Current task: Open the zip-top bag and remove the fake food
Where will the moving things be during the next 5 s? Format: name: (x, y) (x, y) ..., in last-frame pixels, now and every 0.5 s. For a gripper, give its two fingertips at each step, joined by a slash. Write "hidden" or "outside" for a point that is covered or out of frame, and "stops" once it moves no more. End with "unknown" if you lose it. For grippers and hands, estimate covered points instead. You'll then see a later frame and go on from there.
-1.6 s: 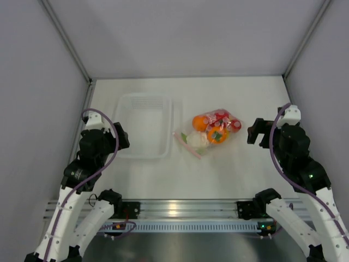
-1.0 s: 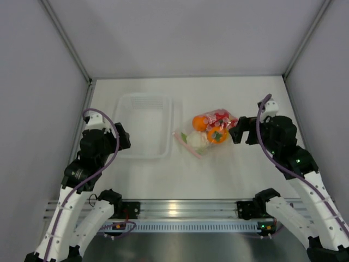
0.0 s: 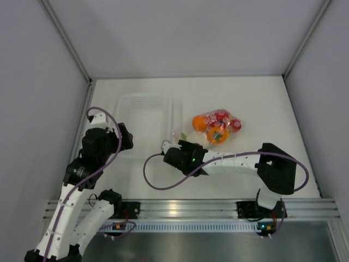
clear zip-top bag of fake food: (207, 132) (209, 133) (211, 134) (214, 138) (217, 144) (215, 152) (200, 156) (201, 158) (206, 157) (213, 156) (216, 159)
fake cauliflower with green leaves: (196, 141) (200, 137) (205, 133) (209, 135) (213, 145) (211, 150) (201, 155) (203, 157) (209, 158) (217, 159) (222, 161)
left gripper: (132, 135)/(133, 146) (142, 128)/(147, 138) (153, 121)/(161, 130) (168, 120)/(176, 130) (192, 129)/(194, 144) (197, 135)/(197, 139) (198, 139)/(198, 141) (198, 142)/(198, 143) (194, 139)/(196, 145) (186, 131)/(191, 147) (188, 129)/(191, 151)
right gripper: (181, 141)/(200, 146) (193, 134)/(205, 138) (205, 127)/(211, 130) (215, 127)/(216, 128) (220, 136)/(221, 137) (220, 138)/(220, 140) (206, 144)/(205, 149) (201, 143)/(201, 147) (204, 142)/(205, 144) (214, 143)/(214, 145) (219, 145)/(219, 147)

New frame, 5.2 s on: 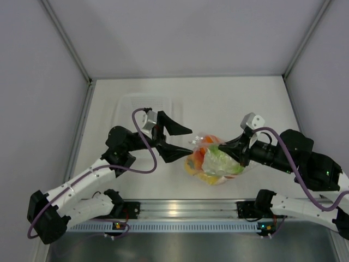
clear zip-top bag of fake food: (214, 160) (212, 161) (212, 161) (211, 161) (208, 163) (206, 167) (205, 172) (204, 172) (203, 165) (201, 155) (200, 146)
fake cauliflower with green leaves: (221, 162) (219, 163) (219, 162) (218, 162) (218, 163) (216, 166) (214, 171) (211, 172) (207, 167) (203, 158) (201, 148)
left gripper: (193, 132)/(193, 152) (196, 136)/(198, 153) (196, 138)/(197, 152) (196, 141)/(197, 151) (198, 145)/(198, 149) (199, 150)/(199, 152) (200, 155)/(200, 157) (199, 155)/(199, 157) (196, 146)/(196, 148) (192, 134)/(192, 135) (189, 122)/(189, 124)
right gripper: (218, 146)/(218, 148) (215, 147)/(215, 148) (215, 146)/(215, 148) (215, 146)/(215, 148) (217, 142)/(214, 148) (209, 144)/(207, 150) (199, 148)/(198, 152) (195, 150)/(195, 153) (202, 147)/(202, 151) (212, 149)/(211, 153) (222, 155)/(223, 157)

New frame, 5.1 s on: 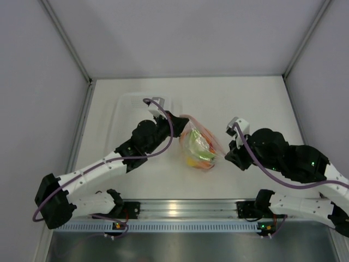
clear zip-top bag of fake food: (200, 144) (203, 143) (203, 144) (203, 146) (203, 146) (203, 146) (204, 145) (214, 132) (234, 142) (236, 145) (236, 145)
fake cauliflower with green leaves: (201, 146) (202, 144) (204, 146) (206, 149) (207, 148) (207, 148) (207, 149) (212, 133) (222, 137) (222, 141) (222, 141)
left gripper: (189, 119)/(189, 121) (194, 119)/(194, 120) (196, 122)/(196, 124) (197, 126)/(197, 128) (197, 126)/(197, 128) (197, 127)/(197, 128) (202, 126)/(202, 128) (217, 106)/(217, 107) (215, 107)/(215, 109) (213, 126)/(213, 128) (213, 130)/(213, 132)
right gripper: (225, 157)/(226, 158) (228, 152)/(231, 156) (222, 141)/(223, 147) (216, 130)/(216, 139) (220, 131)/(223, 139) (220, 129)/(219, 139) (220, 133)/(218, 139) (228, 119)/(228, 122) (224, 110)/(225, 112) (220, 110)/(221, 112) (221, 112)/(222, 114)

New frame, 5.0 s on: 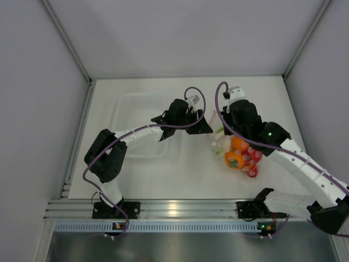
clear zip-top bag of fake food: (236, 145) (233, 145) (231, 142) (228, 140) (227, 142) (226, 145) (225, 148) (227, 150) (227, 152) (225, 150) (223, 148)
fake cauliflower with green leaves: (222, 141) (220, 141) (218, 139) (215, 138) (216, 141) (214, 146) (212, 150) (213, 149) (214, 149) (211, 151) (212, 154)
left gripper: (213, 130)/(213, 133) (207, 132)/(207, 133) (202, 132)/(202, 134) (196, 133)/(196, 135) (203, 127)/(202, 131) (211, 132)/(207, 140) (216, 137)/(210, 148) (215, 138)/(210, 148) (214, 139)/(209, 149) (210, 139)/(204, 151) (210, 140)/(202, 154)
right gripper: (221, 112)/(222, 114) (223, 115)/(224, 117) (225, 117)/(226, 120) (227, 119)/(227, 122) (225, 123)/(225, 126) (224, 126)/(225, 128) (223, 129)/(224, 130) (223, 131)/(223, 133) (222, 133)/(223, 134) (225, 129)/(225, 131) (219, 125)/(220, 127)

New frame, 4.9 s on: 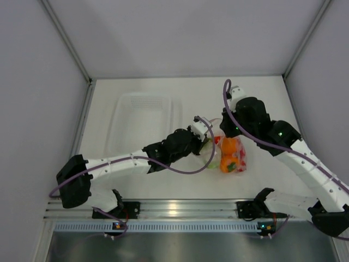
clear zip-top bag of fake food: (222, 148) (226, 148) (224, 147) (213, 145) (207, 143) (208, 141) (207, 141) (202, 142) (200, 143) (202, 144) (203, 145)
fake cauliflower with green leaves: (210, 154) (218, 157) (217, 156) (205, 152) (203, 150) (209, 150) (205, 149) (198, 149) (196, 150) (201, 153) (204, 154)
left gripper: (209, 140)/(202, 153) (212, 143)/(202, 157) (211, 142)/(201, 154) (203, 135)/(199, 142) (202, 131)/(200, 135) (207, 131)/(206, 134) (206, 129)/(205, 132) (199, 128)/(198, 130) (198, 129)/(198, 131) (201, 131)/(200, 134) (203, 134)/(203, 137)
right gripper: (220, 126)/(220, 127) (216, 125)/(216, 127) (212, 124)/(212, 125) (209, 121)/(210, 123) (208, 122)/(210, 124) (209, 125)/(210, 127) (208, 125)/(209, 127) (205, 125)/(206, 127) (203, 126)/(204, 128) (202, 128)/(204, 131) (199, 127)/(202, 130)

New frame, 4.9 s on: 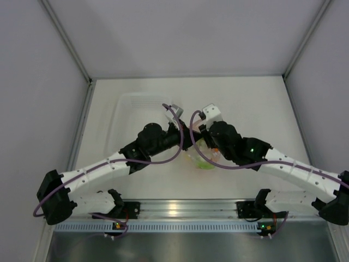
clear zip-top bag of fake food: (203, 145) (202, 145) (201, 144) (201, 143) (203, 142) (202, 142) (202, 141) (205, 138) (210, 136) stops
fake cauliflower with green leaves: (204, 154) (203, 155) (202, 155) (197, 148) (197, 143) (196, 138) (195, 135) (198, 136) (206, 141) (209, 144) (207, 141)
left gripper: (203, 134)/(202, 136) (206, 139)/(206, 141) (209, 142)/(208, 144) (202, 130)/(202, 132) (201, 123)/(201, 126) (191, 120)/(191, 121) (183, 116)/(184, 118) (191, 120)/(191, 122) (204, 130)/(204, 132) (213, 138)/(213, 140) (203, 139)/(203, 140)
right gripper: (199, 127)/(202, 130) (201, 128)/(202, 130) (201, 127)/(202, 128) (202, 126)/(204, 128) (204, 126)/(205, 127) (201, 126)/(202, 128) (200, 127)/(201, 129) (206, 125)/(207, 127) (213, 120)/(214, 122) (216, 119)/(217, 121) (218, 115)/(218, 118)

